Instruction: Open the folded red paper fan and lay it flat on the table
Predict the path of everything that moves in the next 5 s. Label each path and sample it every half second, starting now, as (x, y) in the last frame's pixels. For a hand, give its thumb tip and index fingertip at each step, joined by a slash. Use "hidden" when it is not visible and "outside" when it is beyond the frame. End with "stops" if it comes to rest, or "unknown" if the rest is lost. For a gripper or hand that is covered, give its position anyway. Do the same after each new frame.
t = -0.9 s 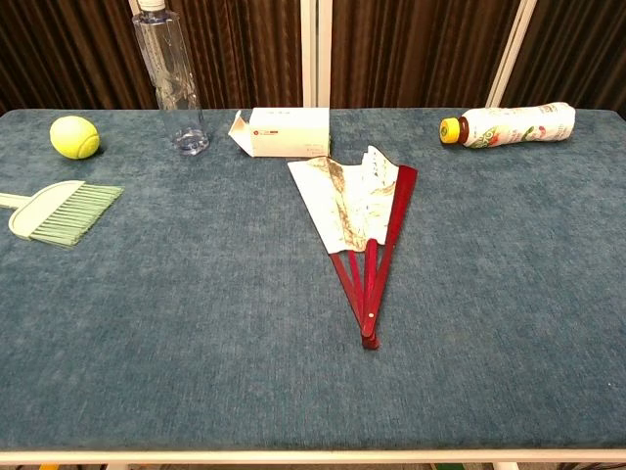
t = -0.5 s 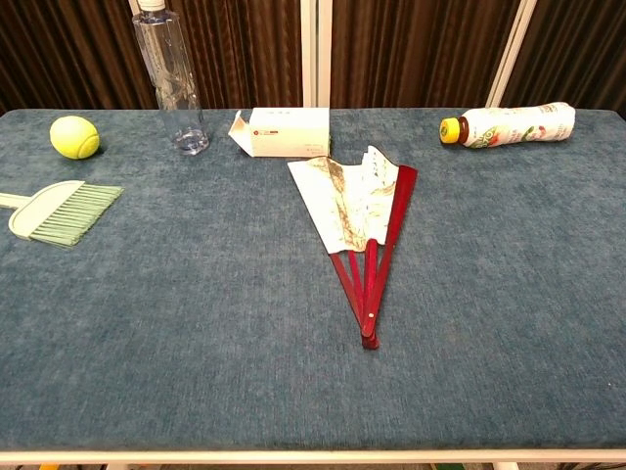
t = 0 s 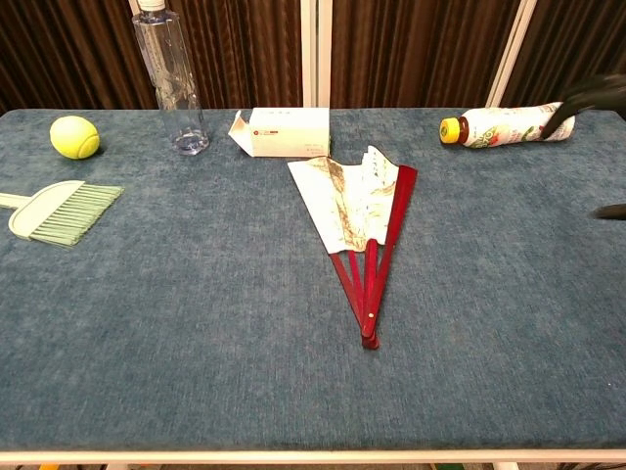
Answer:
red and white folding paper fan: (357, 217) (357, 217) (350, 215) (332, 212) (320, 192) (312, 133) (281, 47) (245, 59) (234, 63) (252, 72) (306, 67)
left robot hand: outside outside outside outside outside outside (109, 128)/(114, 94) (208, 117)/(206, 94) (244, 110)/(232, 122) (229, 114)/(201, 106) (185, 118)/(160, 103)
right robot hand: (593, 213)/(542, 137) (424, 233)/(400, 200) (387, 235)/(373, 206) (359, 228)/(348, 214) (341, 196)/(331, 190) (340, 117)/(330, 106) (327, 20)/(321, 3) (285, 30)/(289, 7) (263, 37)/(273, 14) (275, 33)/(295, 10) (339, 33)/(347, 9)

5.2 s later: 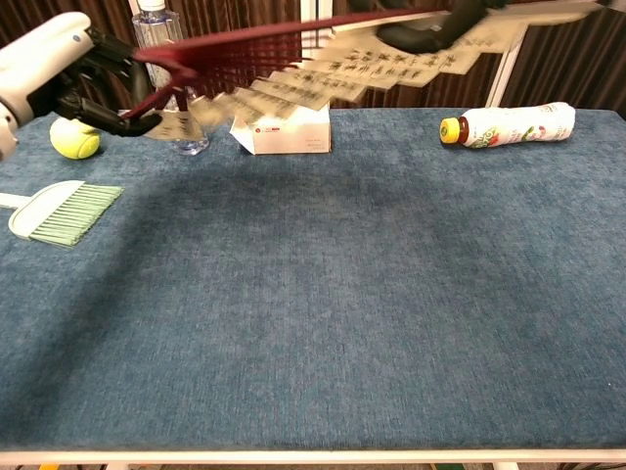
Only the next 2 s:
red and white folding paper fan: (337, 61) (337, 94) (338, 166) (362, 224) (375, 241)
left robot hand: (159, 119)/(141, 106) (138, 136)/(124, 116) (157, 201)/(166, 156) (170, 240)/(208, 146) (166, 235)/(209, 119)
right robot hand: (379, 33)/(377, 10) (456, 102)/(435, 80) (481, 192)/(465, 177) (522, 264)/(476, 216) (556, 291)/(463, 191)

